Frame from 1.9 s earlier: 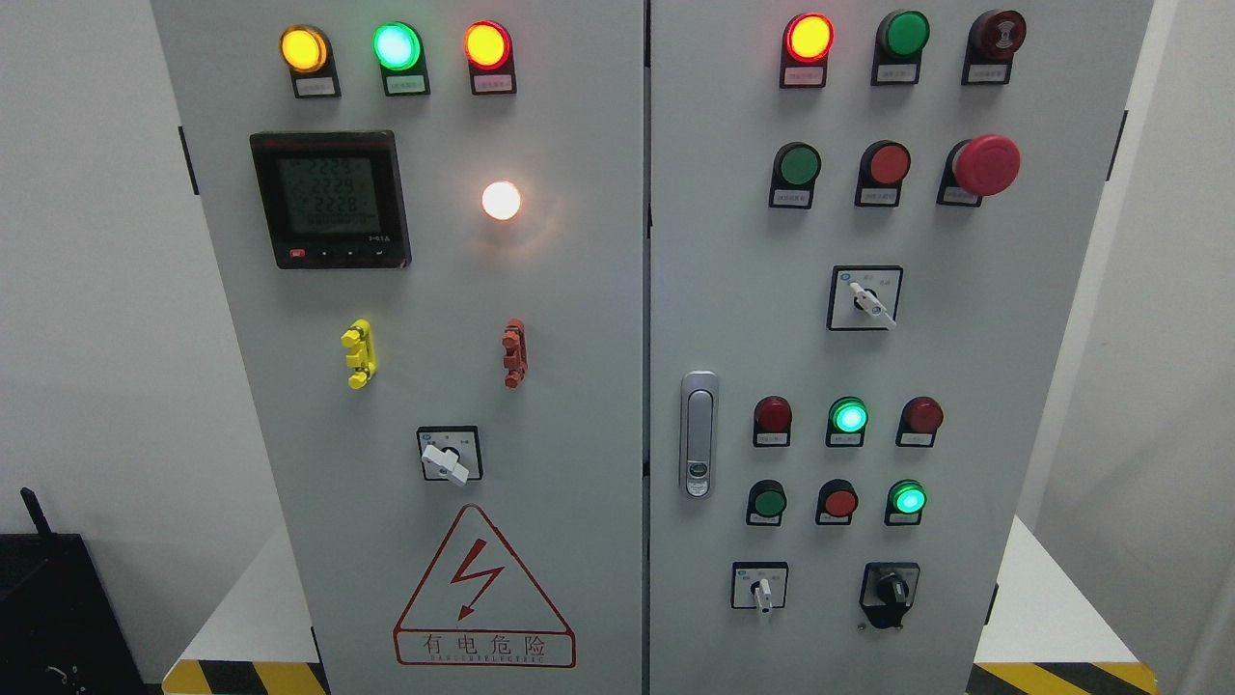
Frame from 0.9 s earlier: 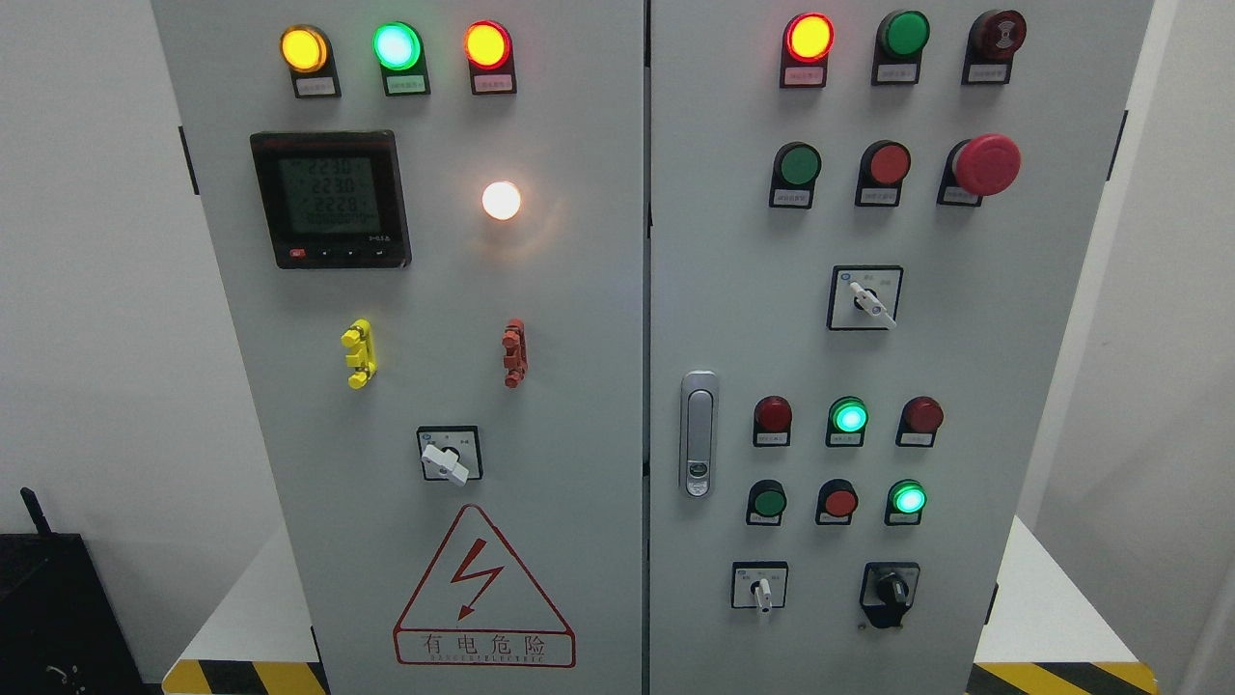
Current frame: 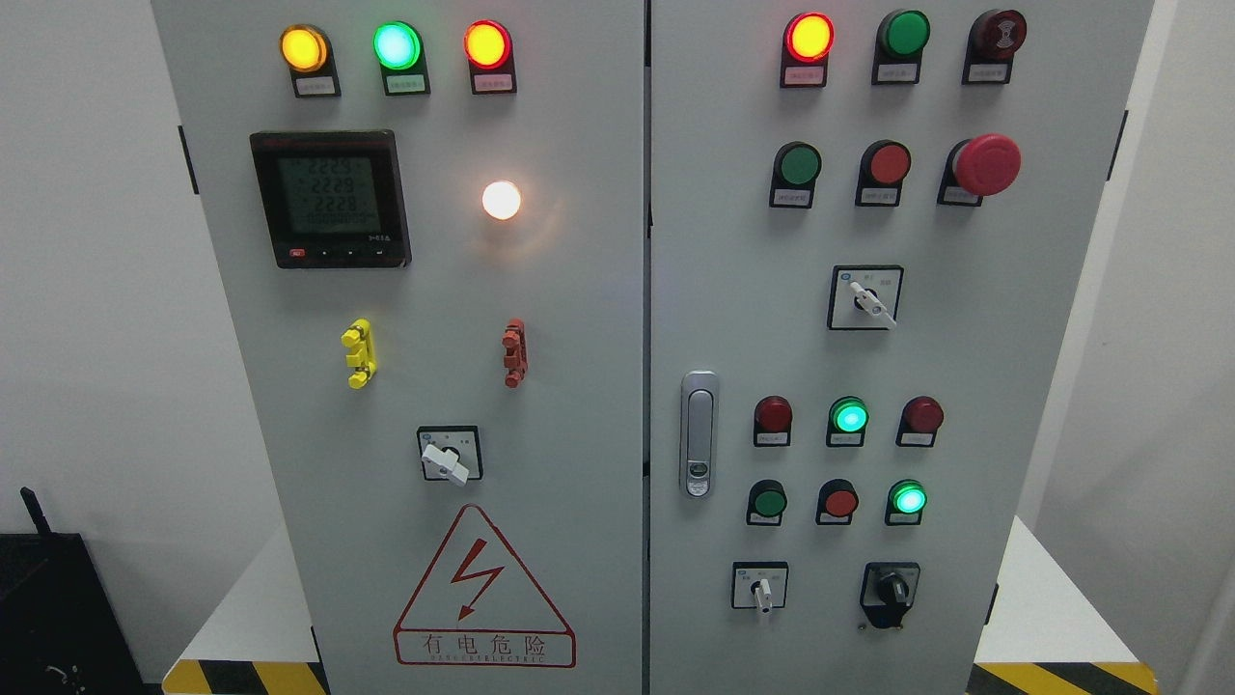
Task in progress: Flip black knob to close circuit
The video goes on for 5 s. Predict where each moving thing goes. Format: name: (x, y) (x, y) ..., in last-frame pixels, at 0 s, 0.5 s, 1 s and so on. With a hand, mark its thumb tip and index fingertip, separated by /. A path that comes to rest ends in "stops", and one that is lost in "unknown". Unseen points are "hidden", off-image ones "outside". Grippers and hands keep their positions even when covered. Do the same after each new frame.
right robot hand: outside outside outside (907, 693)/(969, 689) (868, 693)/(946, 680) (851, 689)/(932, 654) (859, 668)/(940, 635) (872, 647)/(951, 622) (880, 631)/(955, 610) stops

